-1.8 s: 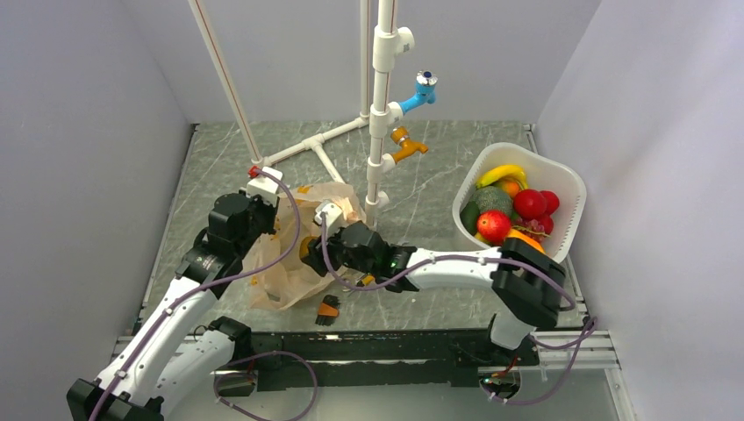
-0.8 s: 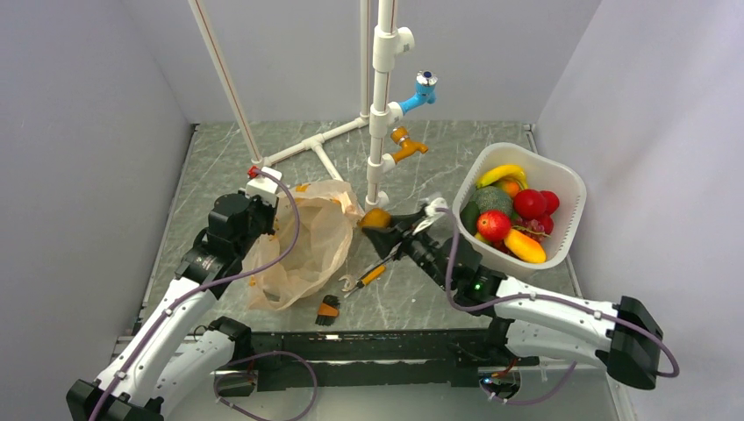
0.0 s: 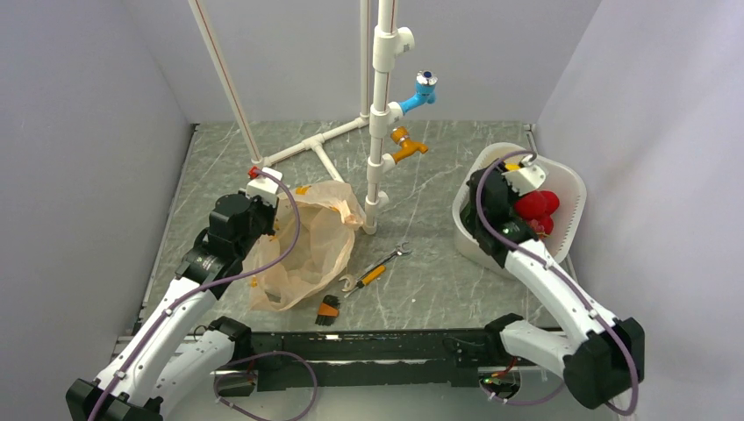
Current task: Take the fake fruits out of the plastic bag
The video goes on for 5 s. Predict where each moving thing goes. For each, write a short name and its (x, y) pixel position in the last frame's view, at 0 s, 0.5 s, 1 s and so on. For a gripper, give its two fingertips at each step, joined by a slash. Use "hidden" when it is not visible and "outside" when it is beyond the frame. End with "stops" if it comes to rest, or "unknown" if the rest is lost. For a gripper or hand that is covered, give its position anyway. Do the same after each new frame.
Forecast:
brownish-yellow fake fruit: (484, 186) (504, 185) (517, 184) stops
robot's left gripper: (273, 202)/(273, 202) (273, 202)/(273, 202) (273, 202)/(273, 202) (273, 202)/(273, 202) (273, 202)/(273, 202) (278, 201)/(278, 201) (292, 205)/(292, 205) stops
robot's right gripper: (487, 171)/(502, 185) (508, 178)/(521, 192) (506, 181)/(519, 195) (497, 170)/(518, 191) (458, 170)/(481, 184) (400, 229)/(417, 226) (372, 277)/(381, 263) (305, 299)/(318, 280) (298, 264)/(316, 249) (292, 252)/(314, 234) (278, 256)/(300, 232)

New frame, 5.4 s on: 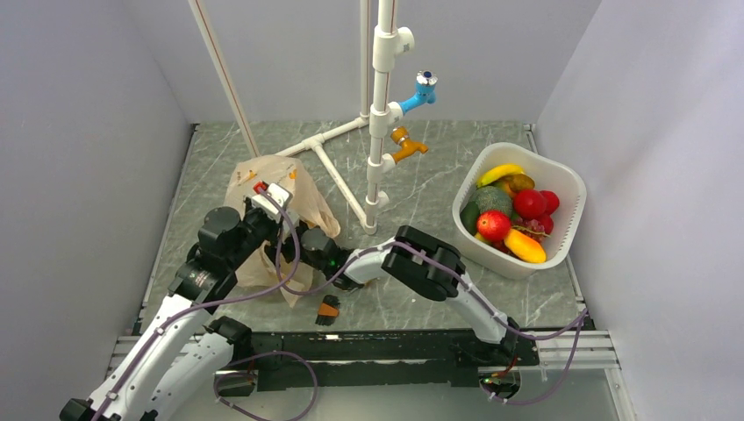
translucent beige plastic bag: (279, 228) (298, 234) (304, 235) (300, 231) (296, 229) (296, 229) (297, 232) (294, 232) (287, 229) (269, 225) (267, 217)
dark red fake apple: hidden (303, 241) (301, 243) (297, 242) (293, 241) (299, 241) (304, 238) (304, 247) (317, 243) (345, 232) (404, 219)
robot's left gripper: (289, 205)/(289, 205) (298, 209)/(298, 209) (308, 219)/(308, 219) (301, 221)/(301, 221) (293, 221)/(293, 221) (294, 220)/(294, 220) (292, 214)/(292, 214) (283, 210)/(283, 210) (267, 206)/(267, 206) (237, 203)/(238, 203) (208, 199)/(246, 198)
robot's right gripper: (257, 253)/(278, 228) (297, 236)/(324, 215) (296, 242)/(322, 217) (284, 246)/(306, 220) (282, 245)/(304, 220) (293, 245)/(309, 227) (296, 244)/(314, 223) (291, 264)/(304, 241) (303, 255)/(316, 230) (331, 242)/(350, 221) (384, 228)/(409, 217)

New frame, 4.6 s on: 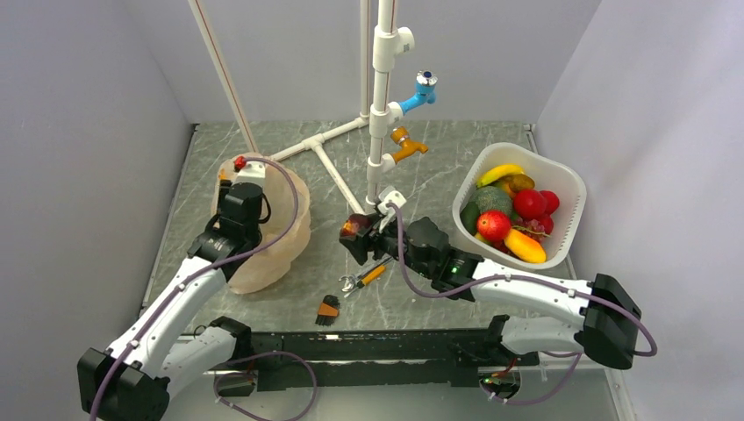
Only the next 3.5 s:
translucent beige plastic bag: (263, 223) (268, 215) (281, 202) (291, 199) stops
dark red fake apple: (353, 229) (424, 215) hidden hidden hidden hidden hidden (509, 176)
robot's left gripper: (225, 201)/(241, 202) (201, 197)/(241, 194) (203, 194)/(243, 193) (209, 193)/(247, 193) (210, 193)/(248, 193) (211, 193)/(249, 193) (211, 193)/(250, 194) (201, 190)/(241, 190)
robot's right gripper: (341, 238)/(361, 219) (405, 216)/(433, 211) (477, 166)/(502, 183) (511, 176)/(528, 197) (506, 183)/(524, 203) (496, 180)/(521, 204) (471, 178)/(504, 197) (477, 190)/(512, 205)

